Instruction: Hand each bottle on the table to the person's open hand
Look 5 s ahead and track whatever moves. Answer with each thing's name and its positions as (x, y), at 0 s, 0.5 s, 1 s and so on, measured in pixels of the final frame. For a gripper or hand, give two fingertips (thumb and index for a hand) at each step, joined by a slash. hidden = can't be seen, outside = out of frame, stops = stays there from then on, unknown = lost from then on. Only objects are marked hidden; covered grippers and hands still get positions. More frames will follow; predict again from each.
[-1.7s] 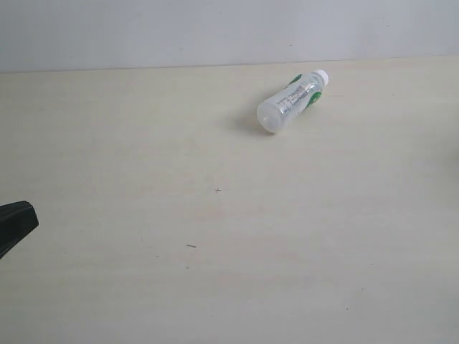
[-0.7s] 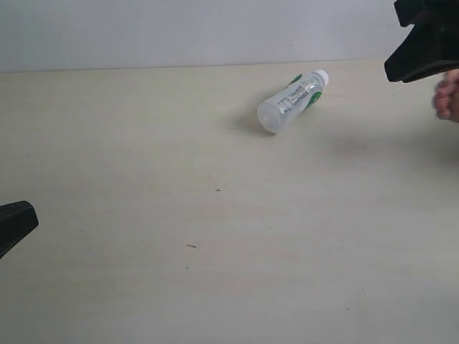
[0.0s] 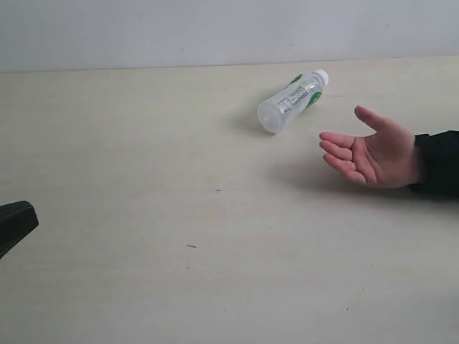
clear plastic bottle with green label: (292, 102) (292, 102) (292, 102) (292, 102) (292, 102) (292, 102) (291, 99) (292, 96) (288, 72) (318, 63) (349, 54)
person's hand: (357, 110)/(321, 135) (357, 110)/(322, 125) (356, 111)/(322, 117) (355, 113)/(321, 121) (353, 114)/(320, 124) (352, 115)/(318, 125) (352, 117)/(317, 126) (354, 121)/(317, 128) (351, 126)/(314, 133) (350, 123)/(315, 129) (349, 119)/(315, 125)
robot's right gripper: outside (341, 21)/(342, 22) (319, 24)/(319, 24) (319, 76)/(297, 36) (313, 102)/(287, 63) (312, 116)/(285, 80) (304, 110)/(287, 86) (302, 109)/(288, 83) (296, 88)/(287, 58) (303, 59)/(313, 29) (317, 23)/(354, 9)

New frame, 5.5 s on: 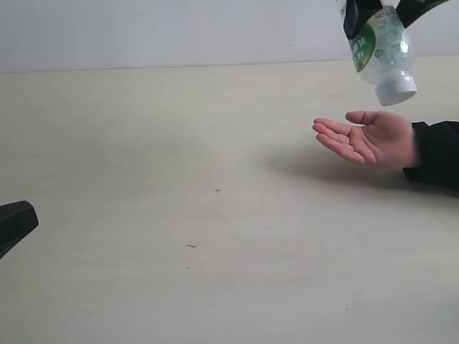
clear plastic bottle with green label: (379, 44) (373, 111) (386, 132) (382, 138) (380, 143) (382, 143) (372, 135) (369, 131) (377, 131) (387, 133) hidden
person's hand: (347, 116)/(316, 120) (348, 118)/(316, 123) (347, 118)/(318, 120) (348, 117)/(320, 118) (349, 116)/(322, 117) (351, 115)/(324, 116) (356, 113)/(323, 116) (359, 114)/(319, 122) (372, 116)/(331, 127) (384, 118)/(345, 130) outside
robot's right gripper: (347, 36)/(393, 28) (344, 102)/(390, 97) (358, 128)/(401, 121) (354, 142)/(395, 135) (350, 141)/(398, 132) (349, 135)/(387, 126) (342, 123)/(379, 115) (334, 117)/(382, 107) (334, 53)/(394, 41) (383, 31)/(383, 31) (456, 68)/(457, 67)

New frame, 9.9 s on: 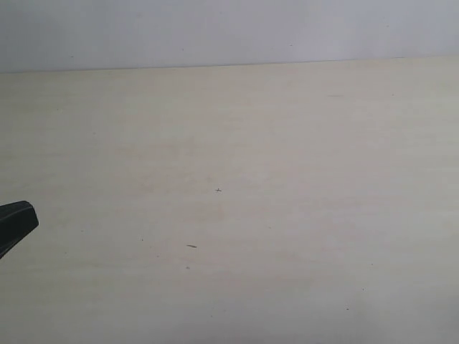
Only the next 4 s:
robot's left gripper: (37, 212)/(37, 213) (38, 213)/(38, 213) outside outside outside outside outside outside outside

